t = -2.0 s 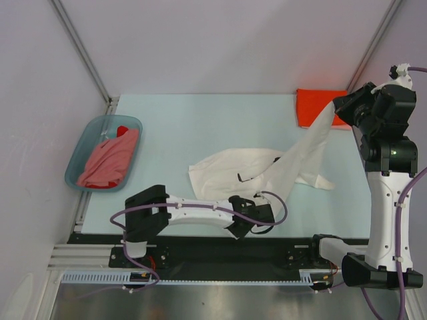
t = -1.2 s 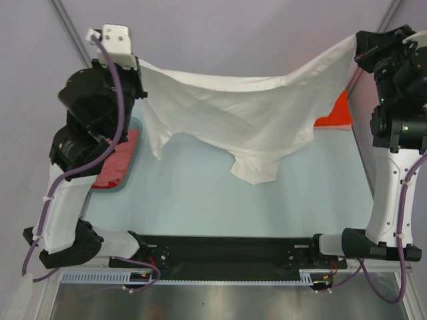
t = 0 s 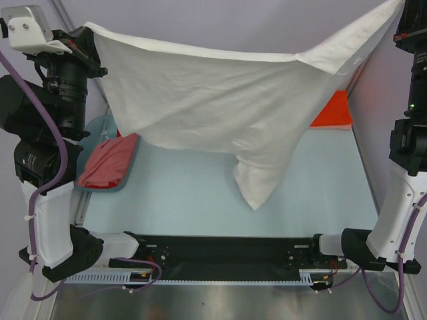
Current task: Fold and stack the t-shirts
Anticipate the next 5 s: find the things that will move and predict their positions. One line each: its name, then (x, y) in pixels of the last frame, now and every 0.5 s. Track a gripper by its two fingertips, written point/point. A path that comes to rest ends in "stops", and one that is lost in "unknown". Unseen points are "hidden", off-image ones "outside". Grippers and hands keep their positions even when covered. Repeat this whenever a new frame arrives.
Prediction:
white t-shirt: (234, 97) (232, 95) (231, 92) (232, 98) (243, 147) (254, 196) (250, 194) (244, 183) stops
robot's left gripper: (86, 24)/(86, 24) (40, 28)/(40, 28) (69, 14)/(69, 14) (67, 14)/(67, 14) (27, 53)/(27, 53) (91, 88)/(91, 88) (166, 136)/(166, 136) (169, 124)/(169, 124) (168, 124)/(168, 124) (165, 124)/(171, 124) (166, 128)/(170, 128)
robot's right gripper: outside outside outside outside outside outside (309, 106)/(309, 106) (289, 94)/(289, 94) (290, 101)/(290, 101) stops

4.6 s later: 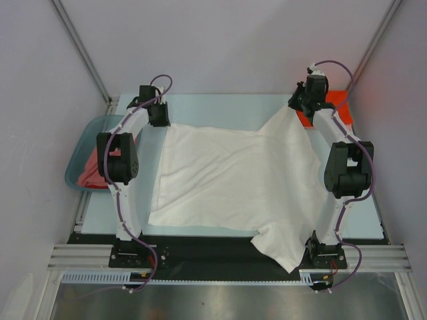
robot's left gripper: (166, 126)/(170, 125) (167, 129)/(170, 129) (167, 130)/(170, 130) (168, 130)/(168, 130) (167, 124)/(167, 124) (166, 118)/(167, 118) (167, 127)/(168, 127) (167, 124)/(170, 124) (166, 124)/(170, 124) (168, 119)/(177, 121) (169, 115)/(177, 118)

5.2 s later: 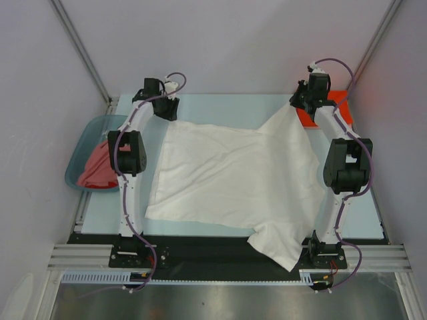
white t-shirt: (244, 179) (244, 179) (240, 170) (235, 161) (235, 158) (244, 165) (253, 172) (257, 178) (251, 185) (242, 179) (238, 176)
robot's left gripper: (169, 116)/(177, 119) (169, 120)/(179, 123) (176, 120)/(177, 120) (174, 119)/(174, 119) (150, 72)/(150, 72) (137, 63)/(137, 63) (98, 87)/(98, 87) (140, 85)/(140, 85) (172, 131)/(172, 131) (169, 118)/(169, 118) (163, 122)/(163, 122)
robot's right gripper: (292, 100)/(292, 100) (295, 100)/(295, 100) (295, 99)/(295, 99) (298, 100)/(298, 100) (328, 74)/(328, 74) (360, 36)/(360, 36) outside (386, 29)/(386, 29) (301, 97)/(301, 97) (291, 90)/(291, 90) (282, 93)/(282, 93)

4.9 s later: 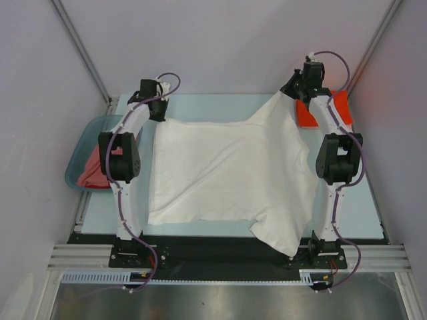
white t-shirt: (238, 175) (240, 181) (240, 186) stops
robot's left gripper: (163, 120)/(163, 120) (161, 138)/(161, 138) (157, 148)/(157, 148) (161, 163)/(161, 163) (160, 163)/(160, 163) (152, 150)/(163, 149) (169, 151)/(173, 150) (156, 163)/(166, 157) (154, 165)/(163, 157) (157, 158)/(165, 154) (160, 166)/(167, 164)
robot's right gripper: (283, 90)/(283, 90) (293, 109)/(293, 109) (302, 143)/(302, 143) (306, 157)/(306, 157) (304, 168)/(304, 168) (305, 159)/(317, 169) (298, 147)/(304, 153) (284, 167)/(294, 176) (288, 175)/(299, 184) (291, 175)/(301, 185) (292, 178)/(300, 186)

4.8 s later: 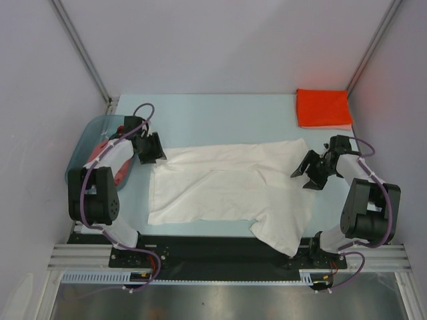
robot's left gripper: (157, 161)/(166, 158) (157, 166)/(165, 166) (153, 167)/(162, 169) (156, 167)/(157, 167) (151, 163)/(151, 163) (146, 169)/(160, 173) (177, 149)/(179, 150) (172, 159)/(173, 159) (170, 166)/(171, 166) (170, 166)/(171, 166) (165, 154)/(169, 153)
robot's right gripper: (292, 176)/(303, 186) (291, 179)/(298, 186) (291, 179)/(297, 184) (291, 182)/(291, 182) (297, 178)/(297, 178) (298, 180)/(303, 184) (304, 141)/(311, 146) (297, 135)/(305, 141) (299, 140)/(299, 140) (307, 143)/(307, 143) (313, 137)/(321, 142)

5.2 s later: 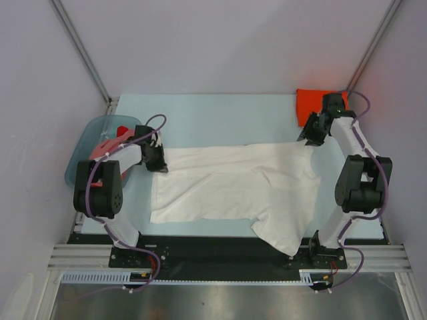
robot's left gripper: (167, 170)/(167, 170) (162, 176)/(164, 175) (159, 170)/(163, 169) (155, 174)/(166, 170) (153, 178)/(163, 174) (151, 179)/(158, 176) (155, 177)/(156, 177) (157, 175)/(157, 175) (158, 171)/(158, 171) (158, 170)/(158, 170) (160, 159)/(160, 159)
robot's right gripper: (299, 140)/(305, 144) (265, 173)/(271, 174) (263, 178)/(272, 178) (287, 167)/(299, 172) (292, 175)/(301, 182) (293, 176)/(303, 183) (293, 178)/(302, 185) (296, 182)/(301, 186) (296, 187)/(301, 191) (295, 188)/(300, 191) (297, 176)/(297, 176)

